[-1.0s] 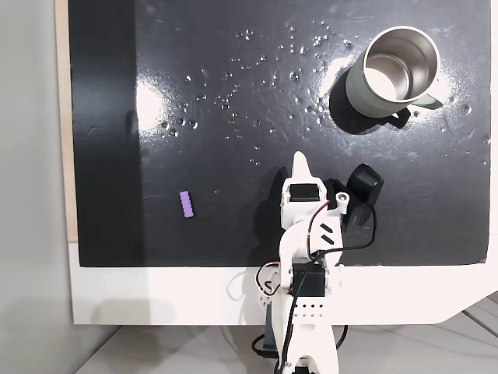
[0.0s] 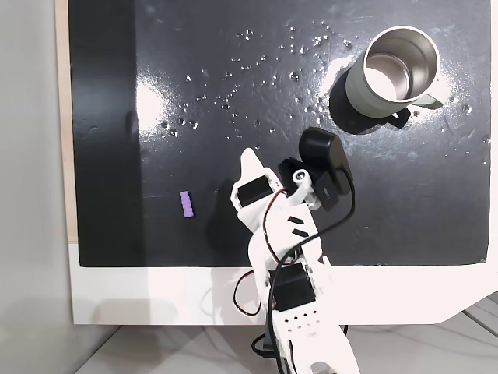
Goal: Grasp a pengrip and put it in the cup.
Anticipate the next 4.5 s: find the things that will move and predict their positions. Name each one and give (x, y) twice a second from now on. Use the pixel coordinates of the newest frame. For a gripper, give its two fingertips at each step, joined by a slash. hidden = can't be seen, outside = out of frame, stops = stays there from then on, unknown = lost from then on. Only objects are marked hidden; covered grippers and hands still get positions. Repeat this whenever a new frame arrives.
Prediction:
gripper: (250, 153)/(250, 153) (204, 162)/(196, 157) (195, 193)/(178, 187) (200, 203)/(185, 200) (199, 204)/(185, 202) (197, 204)/(196, 204) (186, 201)/(186, 201) (252, 159)/(252, 159) (379, 97)/(379, 97) (403, 63)/(403, 63)

